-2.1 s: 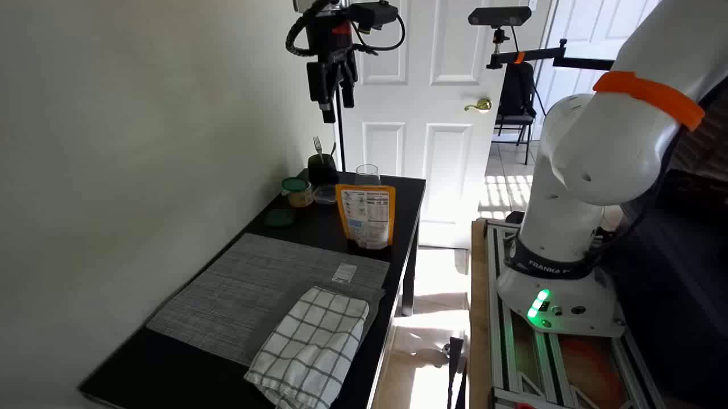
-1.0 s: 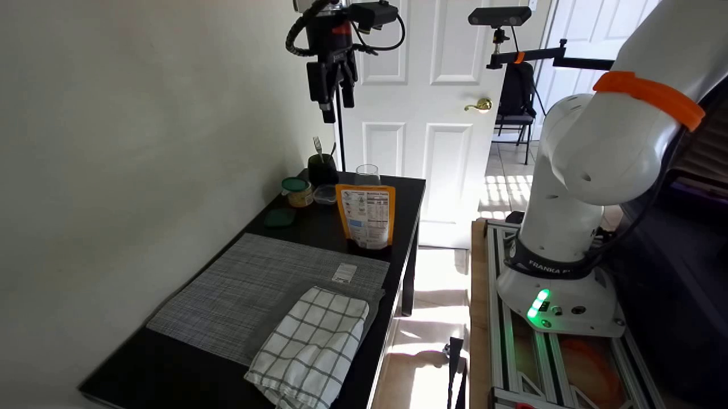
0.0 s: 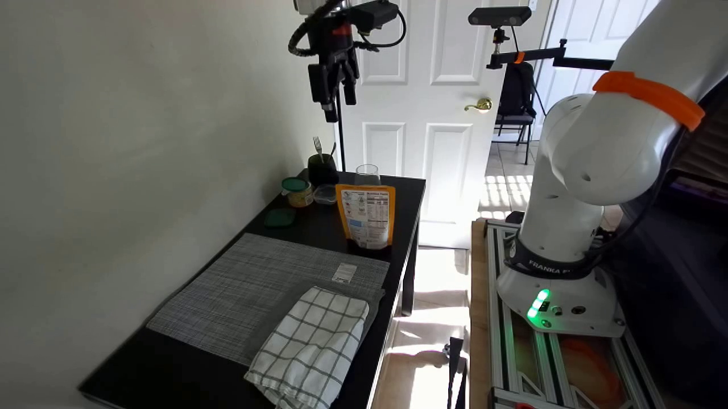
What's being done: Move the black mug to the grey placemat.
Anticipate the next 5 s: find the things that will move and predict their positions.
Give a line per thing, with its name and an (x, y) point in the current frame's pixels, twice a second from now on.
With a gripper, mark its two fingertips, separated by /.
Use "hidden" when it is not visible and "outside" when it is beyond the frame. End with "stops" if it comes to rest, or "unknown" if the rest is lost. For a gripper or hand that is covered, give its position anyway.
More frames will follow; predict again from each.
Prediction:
gripper: (351, 104)/(334, 121) (343, 113)/(337, 132) (349, 136)/(347, 148) (352, 136)/(346, 147) (371, 127)/(357, 135) (369, 127)/(355, 135) (363, 128)/(349, 136) (352, 142)/(335, 150) (345, 152)/(328, 160) (342, 158)/(325, 166) (340, 160)/(323, 167)

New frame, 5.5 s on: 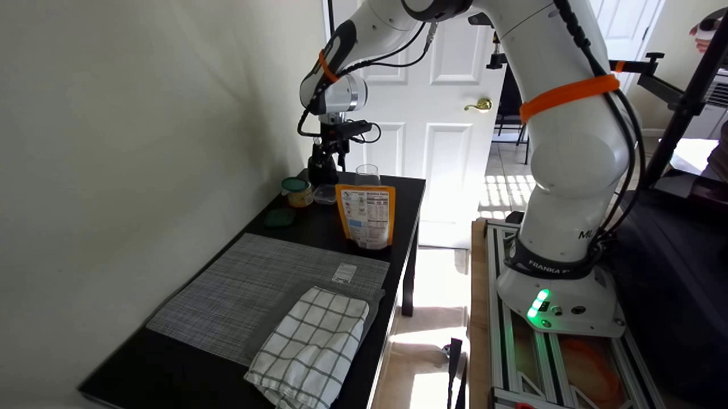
black mug with utensils: (322, 170) (322, 170) (322, 170) (321, 170) (321, 170) (324, 167) (325, 158) (320, 138) (302, 143) (284, 169) (269, 198)
gripper: (340, 165)/(323, 173) (345, 166)/(327, 173) (340, 167)/(328, 171) (335, 170)/(331, 171) (334, 169)/(330, 171) (332, 171)/(328, 174) (341, 157)/(337, 160) (337, 133)/(333, 136) (321, 136)/(319, 139) (302, 158)/(303, 161) (291, 185)/(294, 188)

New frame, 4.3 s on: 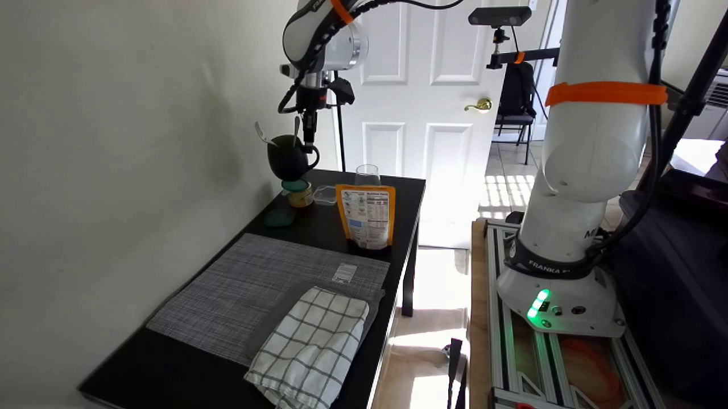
black mug with utensils: (289, 158) (274, 190) (260, 207) (246, 220) (222, 246) (219, 273) (214, 281) (204, 286) (207, 288) (217, 288) (224, 289)
gripper: (309, 150)/(308, 153) (293, 177)/(295, 180) (292, 187)/(295, 190) (274, 202)/(278, 206) (239, 223)/(243, 227) (238, 251)/(244, 254) (232, 257)/(239, 260) (220, 261)/(227, 264) (230, 268)/(236, 271) (244, 266)/(249, 269) (239, 256)/(251, 264)

